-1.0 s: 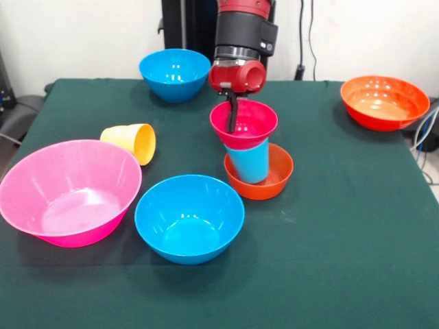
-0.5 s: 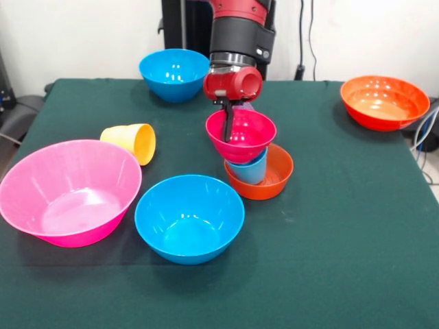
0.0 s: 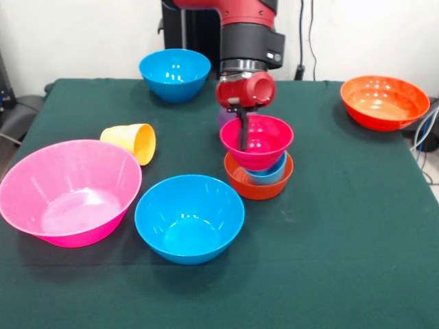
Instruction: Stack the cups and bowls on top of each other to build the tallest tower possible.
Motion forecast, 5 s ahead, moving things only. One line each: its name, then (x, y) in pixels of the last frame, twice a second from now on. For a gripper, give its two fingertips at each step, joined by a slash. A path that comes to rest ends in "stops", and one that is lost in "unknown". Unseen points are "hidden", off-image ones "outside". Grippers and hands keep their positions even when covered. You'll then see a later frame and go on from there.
small pink bowl: (257, 141) (272, 140) (274, 132) (281, 130) (294, 130) (306, 130) (308, 131) (288, 133) (258, 133) (248, 137) (251, 140)
blue cup: (265, 162) (281, 163) (286, 161) (292, 162) (300, 163) (306, 164) (304, 165) (286, 164) (261, 162) (257, 162) (261, 165)
small orange bowl: (259, 171) (274, 172) (281, 172) (286, 172) (291, 174) (294, 175) (294, 175) (288, 173) (276, 170) (272, 167) (274, 169)
gripper: (238, 149)/(238, 149) (255, 147)/(255, 147) (268, 139)/(268, 139) (274, 138)/(274, 138) (285, 139)/(285, 139) (295, 139)/(295, 139) (297, 138)/(297, 138) (268, 137)/(268, 137) (241, 136)/(241, 136) (236, 140)/(236, 140) (238, 146)/(238, 146)

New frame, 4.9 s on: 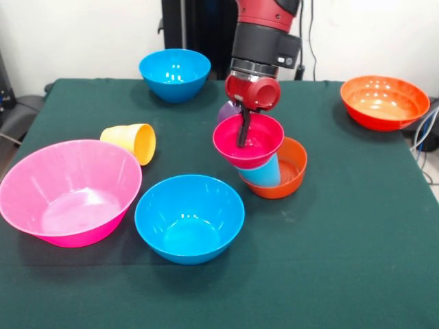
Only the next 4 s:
small pink bowl: (248, 140) (262, 143) (277, 144) (289, 145) (291, 144) (290, 142) (284, 138) (277, 136) (278, 136)
blue cup: (259, 164) (270, 170) (280, 172) (288, 173) (289, 173) (288, 172) (281, 171) (275, 170) (275, 171)
small orange bowl: (272, 167) (283, 177) (287, 181) stops
gripper: (237, 144)/(237, 144) (247, 149)/(247, 149) (262, 151)/(262, 151) (273, 151)/(273, 151) (274, 151)/(274, 151) (274, 149)/(274, 149) (266, 143)/(266, 143) (260, 143)/(248, 137) (255, 142)/(243, 136)

